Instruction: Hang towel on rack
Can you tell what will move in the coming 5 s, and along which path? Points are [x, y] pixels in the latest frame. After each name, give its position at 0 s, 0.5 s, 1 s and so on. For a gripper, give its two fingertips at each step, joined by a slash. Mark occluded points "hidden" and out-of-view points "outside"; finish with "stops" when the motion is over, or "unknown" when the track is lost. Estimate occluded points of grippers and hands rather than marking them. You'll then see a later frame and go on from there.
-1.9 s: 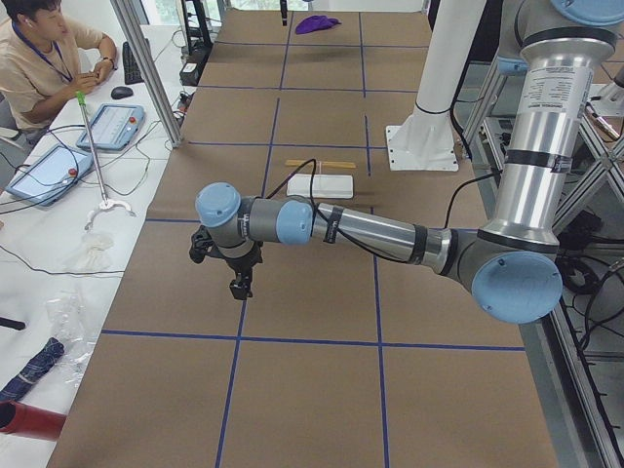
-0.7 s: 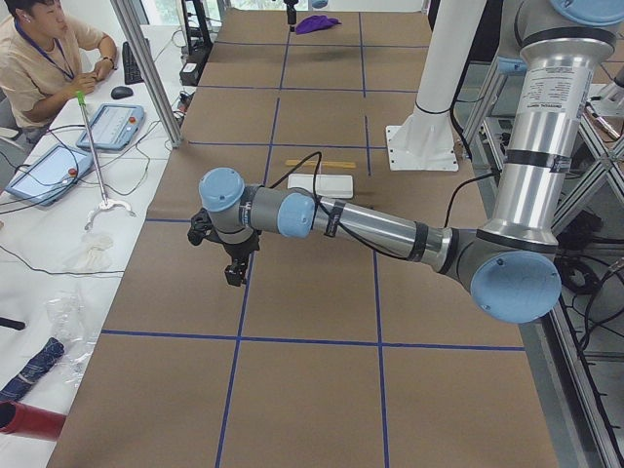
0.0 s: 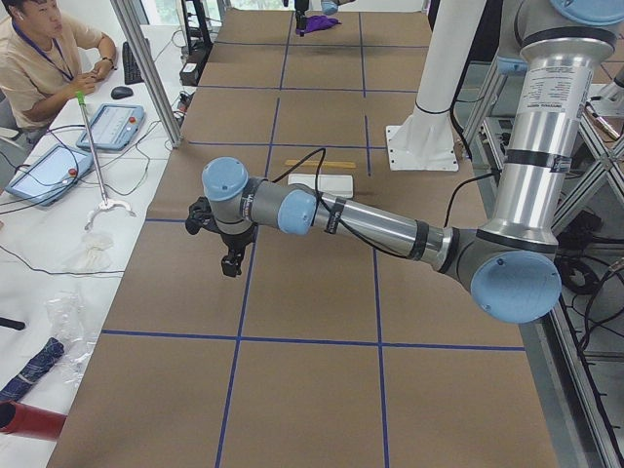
purple towel: [315, 23] [315, 23] [315, 24] [313, 26] [310, 29] [299, 38] [301, 62] [302, 85] [304, 105] [306, 114] [307, 115]
robot's left gripper: [236, 272]/[250, 242] [243, 272]/[257, 242] [256, 275]/[270, 245] [258, 274]/[272, 244] [256, 270]/[270, 240] [252, 247]/[261, 216] [257, 188]/[255, 160] [272, 151]/[264, 128] [281, 134]/[271, 112] [289, 124]/[278, 103] [292, 122]/[282, 103]
robot's right gripper: [299, 36]/[296, 29] [314, 29]/[311, 21] [327, 26]/[323, 20] [324, 24]/[324, 24] [311, 21]/[311, 21] [297, 30]/[297, 30] [293, 64]/[294, 64] [299, 83]/[299, 83] [303, 91]/[303, 91] stops

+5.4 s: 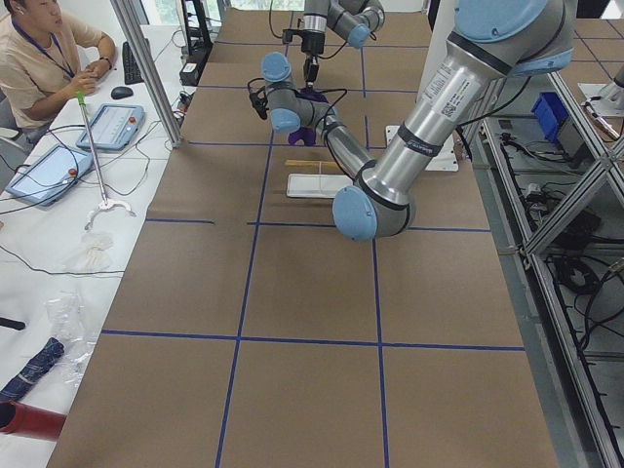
purple towel: [307, 116] [308, 117] [308, 118] [307, 127] [306, 137] [304, 149] [301, 163] [304, 165] [307, 168] [310, 171] [313, 174]
robot's left gripper: [291, 121]/[283, 107] [289, 116]/[287, 113] [290, 116]/[289, 116] [291, 115]/[290, 115] [295, 113]/[294, 112] [305, 130]/[305, 129] [306, 164]/[306, 164] [305, 178]/[305, 178] [305, 194]/[305, 193] [304, 207]/[305, 199] [289, 229]/[293, 204]
robot's right gripper: [305, 94]/[305, 94] [305, 94]/[305, 94] [305, 93]/[305, 93] [305, 94]/[304, 94] [305, 84]/[301, 83] [298, 75]/[296, 73] [293, 73]/[291, 69] [291, 72]/[289, 68] [290, 72]/[288, 67] [290, 72]/[288, 67] [285, 64]/[286, 58]

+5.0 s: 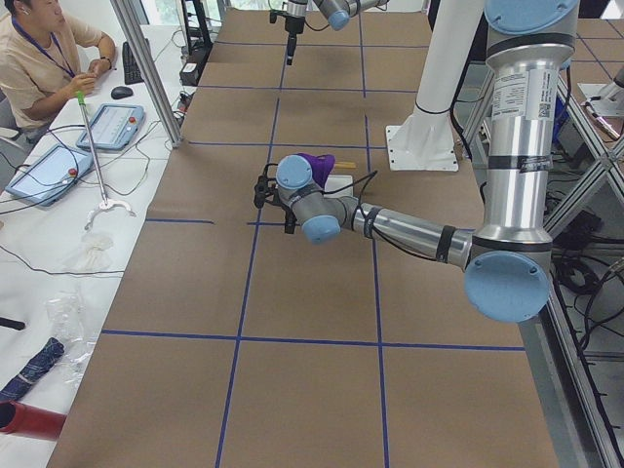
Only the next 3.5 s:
robot's left gripper: [292, 226]/[296, 201] [250, 285]/[263, 257] [233, 326]/[247, 294] [248, 324]/[257, 290] [254, 321]/[264, 289] [248, 314]/[260, 282] [247, 315]/[259, 283] [245, 308]/[259, 277]
robot's right gripper: [286, 65]/[287, 59] [282, 39]/[280, 28] [290, 14]/[288, 5] [294, 13]/[292, 5] [292, 14]/[289, 5] [293, 14]/[291, 6] [292, 16]/[289, 8] [293, 20]/[290, 12]

